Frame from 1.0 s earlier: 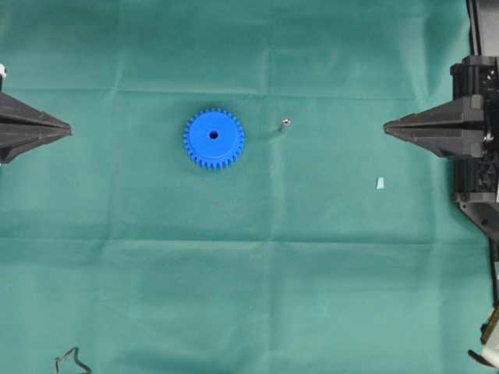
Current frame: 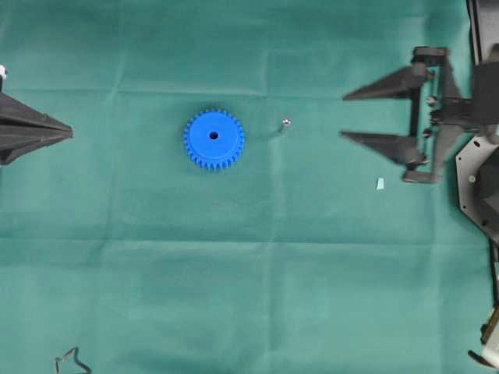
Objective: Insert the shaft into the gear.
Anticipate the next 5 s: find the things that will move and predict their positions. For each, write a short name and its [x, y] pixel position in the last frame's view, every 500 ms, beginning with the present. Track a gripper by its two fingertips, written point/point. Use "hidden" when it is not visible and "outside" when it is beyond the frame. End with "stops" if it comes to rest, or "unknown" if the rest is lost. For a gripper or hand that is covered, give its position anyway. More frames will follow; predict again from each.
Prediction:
small metal shaft: [285, 126] [285, 126] [285, 126] [285, 126] [285, 123] [285, 115] [284, 106] [259, 113] [233, 120] [212, 127] [212, 130]
robot's right gripper: [349, 140]/[352, 91] [299, 138]/[308, 95] [289, 139]/[301, 102] [283, 136]/[297, 103] [288, 125]/[292, 116] [290, 120]/[293, 112] [287, 115]/[290, 107] [229, 123]/[232, 114] [216, 128]/[218, 119] [215, 134]/[217, 126] [214, 136]/[216, 127]

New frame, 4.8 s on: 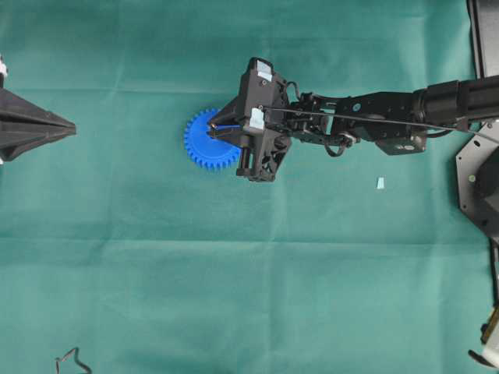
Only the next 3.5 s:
robot's right gripper: [214, 135]/[216, 127] [215, 140]/[217, 132] [214, 139]/[216, 131] [209, 150]/[222, 110] [222, 130]/[234, 85] [290, 120]/[300, 70] [353, 123]/[359, 71] [354, 126]/[360, 74]

